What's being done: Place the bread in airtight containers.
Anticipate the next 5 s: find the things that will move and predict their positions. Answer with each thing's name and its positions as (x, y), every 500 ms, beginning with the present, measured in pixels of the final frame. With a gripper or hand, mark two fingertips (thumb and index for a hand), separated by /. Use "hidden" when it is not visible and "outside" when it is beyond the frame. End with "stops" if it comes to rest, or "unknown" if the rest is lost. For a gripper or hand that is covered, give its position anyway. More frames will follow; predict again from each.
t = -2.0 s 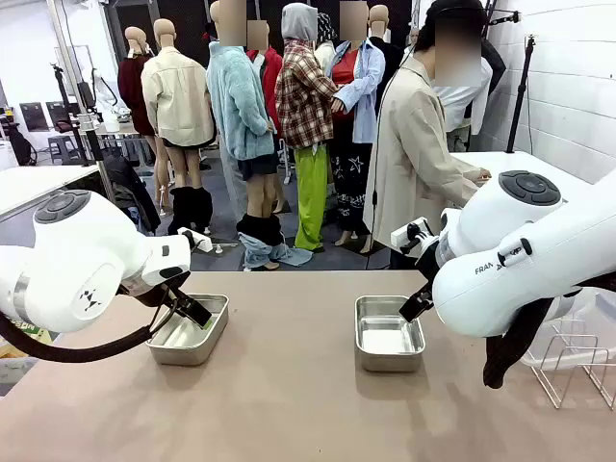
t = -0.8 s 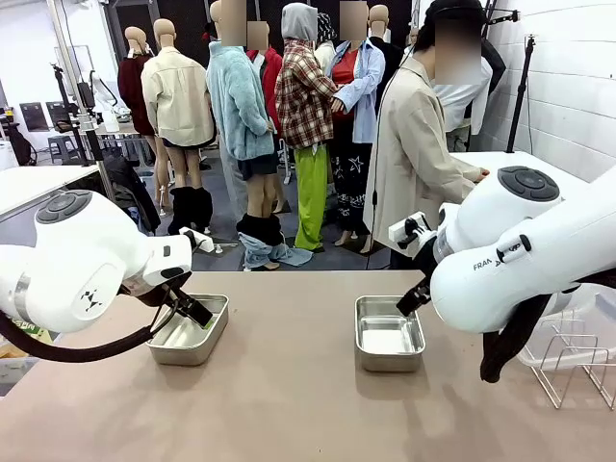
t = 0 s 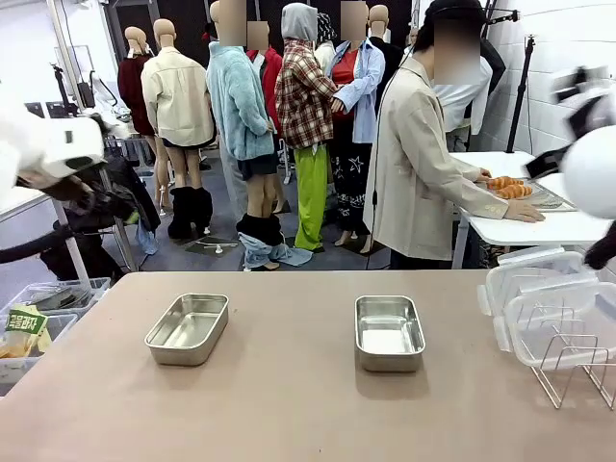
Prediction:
metal baking tray: (526, 194) (526, 194) (512, 194) (484, 194) (471, 187) (441, 188) (383, 200) (358, 216) (342, 228) (331, 237) (330, 241)
golden croissant: (514, 192) (514, 192) (503, 191) (479, 187) (466, 181) (435, 182) (374, 196) (349, 211) (332, 223) (322, 232) (319, 236)
golden croissant: (504, 183) (504, 183) (497, 183) (481, 181) (482, 176) (457, 179) (404, 196) (388, 214) (376, 226) (368, 234) (367, 238)
metal tongs: (532, 201) (532, 201) (518, 200) (486, 198) (452, 193) (412, 190) (344, 197) (312, 212) (292, 222) (279, 230) (276, 233)
hand on the left: (533, 206)/(545, 217) (533, 206)/(546, 217) (516, 207)/(527, 216) (473, 202)/(483, 213) (435, 191)/(431, 198) (396, 189)/(390, 197) (324, 196)/(317, 204) (298, 207)/(289, 214) (279, 216)/(270, 223) (266, 225)/(257, 233) (262, 230)/(253, 237)
hand on the right: (486, 180)/(492, 176) (486, 180)/(492, 176) (480, 178)/(486, 175) (468, 177)/(475, 173) (482, 169)/(491, 168) (465, 173)/(473, 173) (418, 193)/(429, 194) (412, 210)/(423, 216) (405, 222)/(417, 228) (398, 230)/(411, 235) (396, 233)/(409, 237)
robot's left gripper: (132, 221)/(99, 202) (68, 233)/(30, 219) (62, 235)/(23, 223) stops
robot's right gripper: (582, 165)/(531, 178) outside outside outside stops

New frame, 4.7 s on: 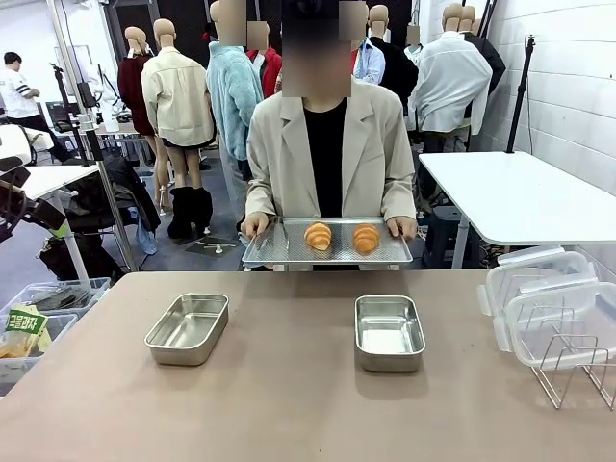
metal baking tray: (327, 241) (331, 241) (335, 241) (342, 239) (349, 237) (351, 235) (349, 234) (346, 233) stops
golden croissant: (318, 236) (321, 237) (324, 238) (330, 236) (338, 233) (340, 231) (339, 230) (336, 230) stops
golden croissant: (365, 238) (368, 238) (371, 239) (377, 237) (385, 236) (387, 234) (386, 232) (383, 231) stops
metal tongs: (274, 233) (278, 233) (281, 234) (288, 232) (295, 229) (297, 228) (295, 227) (293, 226) stops
hand on the left: (261, 229)/(251, 237) (263, 230)/(253, 238) (266, 232)/(256, 239) (274, 229)/(263, 236) (282, 225)/(272, 232) (285, 223)/(274, 231) (283, 222)/(272, 230) (281, 222)/(269, 230) stops
hand on the right: (396, 233)/(408, 238) (396, 233)/(409, 237) (397, 233)/(411, 237) (404, 232)/(417, 236) (412, 230)/(424, 235) (416, 229)/(427, 234) outside outside outside outside outside
robot's left gripper: (62, 234)/(23, 222) (62, 234)/(23, 222) (62, 234)/(23, 222) (96, 233)/(59, 220) (124, 236)/(83, 233) (131, 240)/(91, 241) (157, 281)/(119, 279) (171, 307)/(135, 305) (176, 317)/(139, 318) (181, 333)/(144, 334) (176, 342)/(139, 343)
robot's right gripper: outside outside outside outside (544, 207)/(491, 205) (527, 219)/(474, 216) (461, 262)/(412, 268) (453, 300)/(408, 305) (451, 328)/(407, 329) (452, 334)/(409, 335) (449, 333)/(408, 333)

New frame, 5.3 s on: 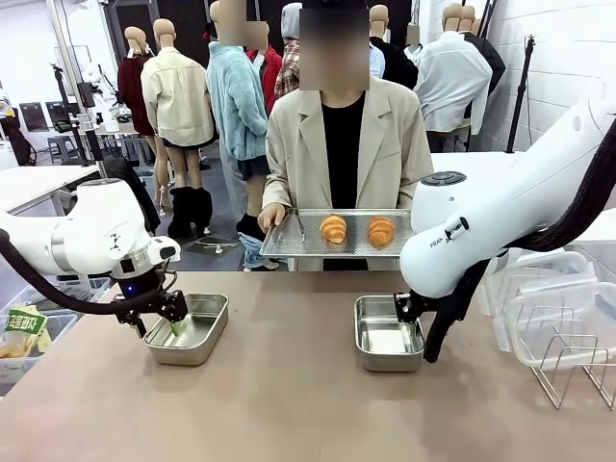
stainless steel container: (187, 329) (187, 329) (190, 329) (190, 329) (190, 329) (195, 316) (203, 294) (207, 286) stops
stainless steel container: (389, 333) (397, 333) (399, 333) (399, 333) (399, 333) (403, 320) (409, 299) (411, 291) stops
golden croissant: (333, 229) (335, 228) (335, 229) (334, 231) (334, 233) (333, 234) (332, 236) (330, 237) (328, 238) (278, 225) (220, 256)
metal tongs: (290, 225) (293, 224) (291, 223) (290, 225) (290, 225) (299, 221) (314, 215) (320, 214) (319, 217) (272, 208) (223, 232)
hand on the left: (278, 221)/(267, 229) (280, 219)/(267, 231) (299, 212)/(279, 219) (301, 217)/(281, 222) (299, 215)/(280, 221) (304, 209)/(287, 217) (314, 203)/(299, 214) (319, 202)/(306, 213) (319, 205)/(309, 213) (283, 198)/(268, 208) (242, 217)/(226, 222)
robot's left gripper: (175, 339)/(143, 340) (168, 342)/(153, 343) (164, 345)/(163, 345) (164, 345)/(162, 345) (164, 345)/(162, 345) (177, 327)/(176, 327) (179, 295)/(177, 295) stops
robot's right gripper: (442, 332)/(412, 331) (427, 332)/(420, 332) (426, 332)/(424, 332) (427, 332)/(425, 332) (427, 332)/(425, 332) (431, 320)/(429, 320) (438, 290)/(436, 290) stops

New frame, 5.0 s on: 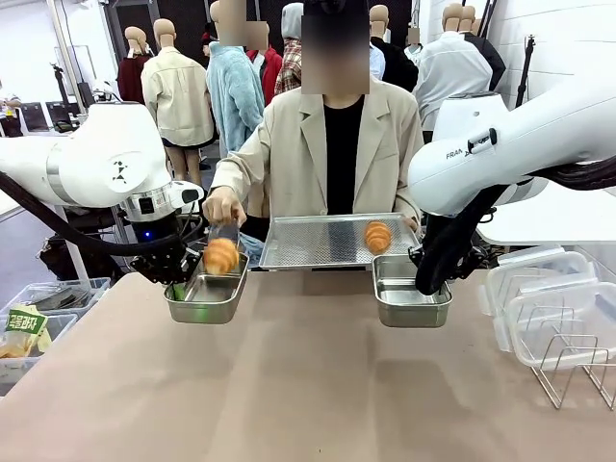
stainless steel container: (206, 287) (206, 287) (206, 287) (206, 287) (206, 287) (206, 287) (192, 296) (172, 320) (169, 334) stops
metal baking tray: (341, 241) (339, 241) (335, 242) (329, 242) (326, 243) (324, 243) (333, 239) (339, 238) stops
golden croissant: (220, 256) (218, 284) (218, 286) (218, 286) (218, 286) (218, 286) (204, 296) (183, 318) (181, 333) stops
golden croissant: (377, 237) (376, 237) (372, 238) (365, 238) (361, 239) (359, 240) (370, 235) (376, 235) stops
metal tongs: (223, 232) (232, 235) (257, 226) (282, 228) (293, 229) (295, 228) (307, 226) (314, 226) stops
hand on the left: (242, 217)/(226, 222) (249, 222)/(229, 228) (268, 212)/(250, 219) (289, 214)/(274, 223) (298, 214)/(284, 225) (298, 214)/(285, 225) (310, 211)/(297, 224) (316, 211)/(303, 223) (318, 212)/(305, 225) (320, 214)/(305, 229) (321, 214)/(307, 230)
hand on the right: (411, 226)/(418, 230) (410, 226)/(417, 230) (405, 226)/(412, 231) (398, 226)/(405, 231) (395, 227)/(401, 231) (393, 227)/(399, 232) (403, 224)/(410, 229) (409, 224)/(416, 229) stops
robot's left gripper: (178, 300)/(176, 300) (178, 300)/(176, 300) (178, 300)/(176, 300) (178, 300)/(176, 300) (178, 300)/(176, 300) (178, 300)/(176, 300) (167, 309)/(166, 309) (140, 336)/(139, 336) (142, 355)/(141, 355) (151, 346)/(134, 348) (134, 305)/(98, 306)

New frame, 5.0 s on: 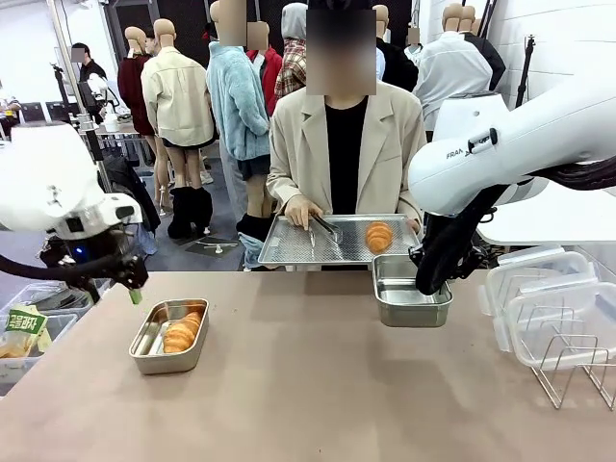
golden croissant: (378, 237) (378, 237) (376, 237) (377, 237) (379, 236) (376, 222) (383, 236) (400, 274) (400, 284) (397, 288) (397, 288)
metal tongs: (318, 227) (317, 227) (316, 228) (330, 218) (347, 217) (348, 208) (356, 214) (375, 236) (360, 236) (337, 231) (328, 232)
hand on the left: (321, 214)/(307, 230) (321, 213)/(307, 230) (319, 215)/(303, 231) (329, 206)/(320, 225) (341, 202)/(337, 222) (340, 193)/(336, 211) (346, 198)/(341, 218) (366, 215)/(358, 241) (351, 218)/(344, 240) (328, 218)/(322, 234) (319, 220)/(314, 236)
hand on the right: (412, 226)/(419, 231) (412, 226)/(419, 231) (410, 226)/(417, 231) (411, 226)/(417, 231) (410, 226)/(417, 230) (412, 225)/(419, 230) (415, 225)/(422, 229) (418, 224)/(425, 228) (414, 225)/(421, 230) (408, 227)/(415, 232) (398, 227)/(405, 231)
robot's left gripper: (134, 305)/(98, 306) (70, 293)/(27, 296) (63, 294)/(20, 298) stops

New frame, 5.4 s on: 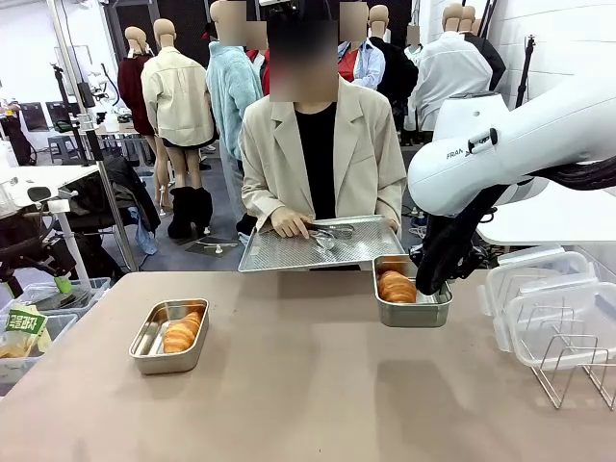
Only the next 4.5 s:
stainless steel container: (411, 291) (411, 291) (407, 308) (403, 323) (403, 330) stops
metal baking tray: (321, 244) (325, 244) (333, 241) (335, 241) (334, 241) (332, 240) (331, 240) (359, 227) (395, 210) (431, 194)
golden croissant: (397, 288) (397, 288) (393, 306) (389, 321) (389, 328) stops
metal tongs: (321, 233) (327, 233) (335, 231) (338, 231) (339, 230) (337, 230) (333, 229) (357, 217) (389, 202) (421, 187)
hand on the left: (312, 221)/(308, 238) (317, 221)/(313, 238) (325, 219)/(321, 235) (327, 218)/(322, 234) (310, 219)/(301, 232) (281, 229)/(266, 237) (271, 234)/(256, 240) (311, 226)/(302, 233) (361, 216)/(360, 224) (411, 205)/(418, 215)
hand on the right: (391, 226)/(398, 231) (396, 227)/(402, 232) (404, 226)/(411, 231) outside outside outside (398, 224)/(404, 230) (398, 211)/(404, 215) (398, 194)/(404, 195) (398, 178)/(404, 176)
robot's right gripper: (440, 292)/(438, 291) (440, 292)/(438, 292) (434, 309)/(432, 309) (429, 323)/(427, 323) (431, 327)/(425, 327) (442, 314)/(414, 313) (463, 267)/(419, 272) (517, 245)/(478, 261) (584, 232)/(549, 250) (588, 234)/(552, 252)

